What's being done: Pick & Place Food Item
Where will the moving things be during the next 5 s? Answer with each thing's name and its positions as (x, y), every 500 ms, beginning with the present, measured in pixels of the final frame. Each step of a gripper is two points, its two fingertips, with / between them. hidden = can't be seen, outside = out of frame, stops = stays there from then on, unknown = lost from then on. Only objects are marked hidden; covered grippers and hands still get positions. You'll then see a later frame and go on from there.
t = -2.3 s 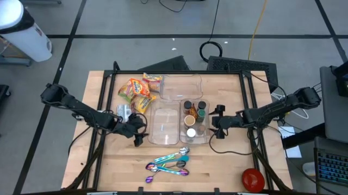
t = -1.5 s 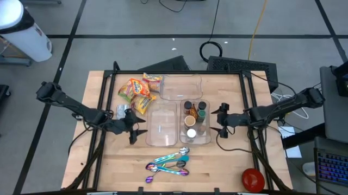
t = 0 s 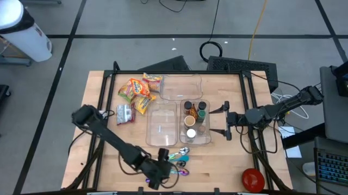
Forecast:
silver spoon with patterned blue handle: (164, 170) (165, 171) (166, 173) (167, 172) (167, 170) (167, 147) (165, 125) stops
robot's left gripper: (173, 167)/(169, 178) (172, 170)/(169, 180) (171, 172)/(170, 177) (172, 172)/(171, 174) (175, 169)/(175, 171) (178, 145)/(178, 146) (170, 118)/(170, 118) (167, 118)/(168, 118) (165, 116)/(170, 119) (174, 124)/(177, 131) (171, 154)/(169, 163)

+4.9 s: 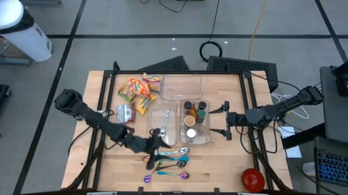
robot's left gripper: (172, 149)/(171, 158) (166, 162)/(165, 171) (167, 159)/(165, 168) (162, 165)/(160, 175) (154, 151)/(155, 160) (158, 144)/(159, 152) (159, 163)/(158, 172) (161, 159)/(161, 167) (160, 156)/(160, 164) (161, 161)/(160, 169) (161, 159)/(160, 168)

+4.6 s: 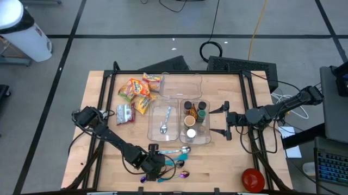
small purple iridescent spoon: (151, 174) (150, 171) (150, 168) stops
robot's left gripper: (161, 159)/(161, 168) (161, 159)/(160, 167) (162, 162)/(161, 162) (163, 160)/(163, 160) (163, 161)/(163, 162) (161, 162)/(161, 165) (156, 161)/(156, 165) (157, 159)/(157, 163) (157, 161)/(157, 165) (157, 161)/(157, 165) (157, 162)/(157, 162)

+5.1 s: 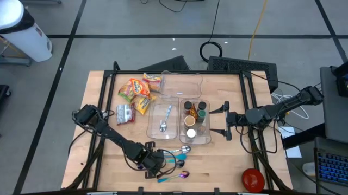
iridescent spoon with blue handle: (159, 160) (158, 146) (158, 134) (162, 127) (165, 121) (168, 119) (169, 121) stops
robot's left gripper: (157, 162)/(157, 162) (160, 160)/(160, 160) (164, 126)/(164, 126) (164, 118)/(164, 118) (166, 122)/(167, 122) (169, 121)/(170, 121) (169, 119)/(173, 123) (171, 121)/(175, 129) (172, 128)/(175, 138) (172, 126)/(175, 136) (172, 125)/(175, 136)
robot's right gripper: (209, 129)/(209, 113) (209, 129)/(209, 113) (209, 129)/(209, 113) (209, 129)/(209, 113) (209, 129)/(209, 113) (209, 129)/(209, 113) (209, 129)/(209, 113) (211, 136)/(208, 121) (196, 161)/(193, 146) (188, 163)/(183, 152) (189, 166)/(183, 154)

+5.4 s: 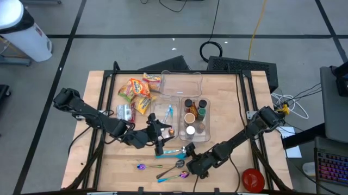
iridescent spoon with blue handle: (173, 177) (173, 177) (173, 177) (173, 175) (173, 171) (181, 157) (185, 135) (186, 126) (186, 129) (185, 138) (182, 159)
robot's left gripper: (172, 126)/(175, 136) (173, 129)/(175, 139) (173, 129)/(175, 139) (173, 129)/(175, 139) (173, 129)/(175, 139) (174, 128)/(176, 138) (176, 119)/(180, 126) (176, 112)/(181, 118) (178, 110)/(183, 116) (176, 124)/(178, 133) (178, 144)/(176, 155)
robot's right gripper: (189, 167)/(184, 157) (191, 172)/(186, 165) (190, 177)/(185, 171) (186, 174)/(185, 172) (186, 171)/(186, 171) (197, 159)/(197, 159) (199, 140)/(199, 140) (198, 135)/(198, 135) (199, 131)/(199, 131) (199, 143)/(199, 143) (196, 162)/(196, 162)

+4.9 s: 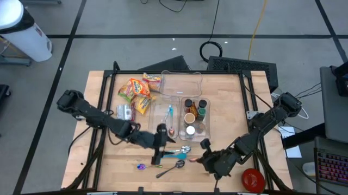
iridescent spoon with blue handle: (183, 159) (179, 162) (179, 161) (178, 157) (177, 155) (178, 155) (180, 149) (179, 128) (172, 113) (172, 117) (171, 122)
robot's left gripper: (177, 142)/(175, 152) (180, 149)/(178, 160) (183, 150)/(180, 160) (180, 151)/(178, 161) (178, 146)/(176, 155) (177, 151)/(177, 151) (179, 152)/(179, 152) (182, 132)/(182, 132) (170, 113)/(170, 113) (167, 114)/(167, 114) (166, 112)/(169, 116)
robot's right gripper: (197, 159)/(197, 159) (194, 161)/(194, 161) (194, 161)/(194, 161) (191, 156)/(191, 156) (191, 156)/(191, 156) (191, 156)/(191, 155) (200, 154)/(198, 149) (214, 144)/(212, 139) (219, 146)/(217, 141) stops

